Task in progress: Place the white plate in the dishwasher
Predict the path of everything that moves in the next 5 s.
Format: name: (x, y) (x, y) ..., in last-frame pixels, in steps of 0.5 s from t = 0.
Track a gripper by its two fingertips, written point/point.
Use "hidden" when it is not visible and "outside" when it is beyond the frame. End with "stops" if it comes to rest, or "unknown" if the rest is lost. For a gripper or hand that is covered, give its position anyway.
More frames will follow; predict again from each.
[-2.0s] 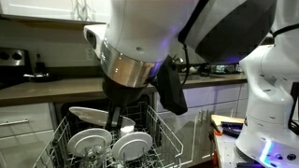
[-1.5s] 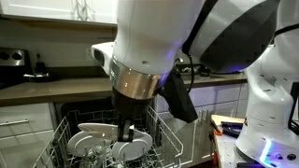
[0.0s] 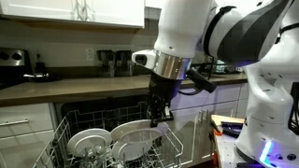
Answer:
white plate: (139, 132) (141, 132) (142, 133) (144, 133) (145, 135) (141, 135) (137, 140) (136, 144) stops
gripper: (152, 124)/(153, 125) (153, 125)/(154, 126) (154, 123)/(154, 124) (155, 122)/(156, 123) (155, 125)/(156, 125) (152, 125)/(152, 126) (147, 129)/(148, 130) (146, 132)/(147, 133) (146, 133)/(147, 134) (147, 132)/(148, 133) (148, 131)/(149, 132)

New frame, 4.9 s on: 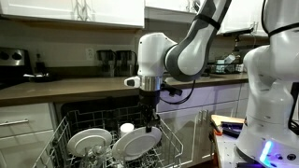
white plate: (137, 143) (137, 144) (136, 145) (133, 148) (130, 150) (130, 151) (132, 152) (133, 153) stops
gripper: (148, 131)/(148, 132) (148, 132)/(148, 133) (146, 134)/(147, 135) (142, 138)/(143, 139) (138, 142)/(139, 143) (138, 142)/(139, 143) (139, 142)/(140, 143) (140, 141)/(141, 144) (139, 138)/(142, 144) (140, 131)/(146, 141) (142, 120)/(151, 131)

